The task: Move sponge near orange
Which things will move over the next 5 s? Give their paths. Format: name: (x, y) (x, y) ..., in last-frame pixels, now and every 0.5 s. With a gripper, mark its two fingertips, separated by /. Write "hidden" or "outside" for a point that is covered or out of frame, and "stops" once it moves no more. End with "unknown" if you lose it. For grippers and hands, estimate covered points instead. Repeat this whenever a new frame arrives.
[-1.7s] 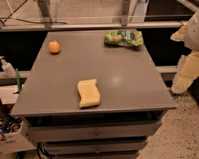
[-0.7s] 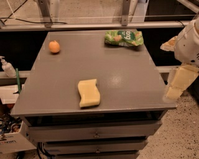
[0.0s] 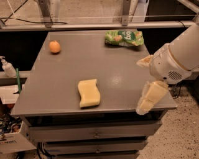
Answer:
yellow sponge: (89, 93) (89, 93) (89, 93) (89, 93) (89, 93) (89, 93) (89, 93) (87, 85) (84, 71) (82, 61) (78, 56)
robot gripper: (140, 112)/(137, 64) (116, 112)/(117, 67) (102, 112)/(105, 68) (95, 112)/(98, 68) (91, 113)/(95, 70) (88, 108)/(90, 75) (86, 104)/(88, 78) (82, 93)/(85, 75) (78, 76)/(82, 64) (74, 63)/(79, 55) (71, 58)/(76, 50)

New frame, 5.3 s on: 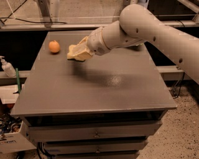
yellow sponge: (76, 53) (73, 51) (73, 50) (71, 50) (70, 50) (70, 50) (70, 49) (70, 47) stops
robot gripper: (69, 55)/(74, 48) (66, 54)/(71, 46) (66, 53)/(70, 45) (64, 54)/(69, 45) (63, 54)/(68, 45) (63, 54)/(68, 45) (63, 54)/(67, 45) (67, 60)/(68, 40) (68, 65)/(70, 33) (72, 63)/(76, 30) (82, 60)/(92, 27)

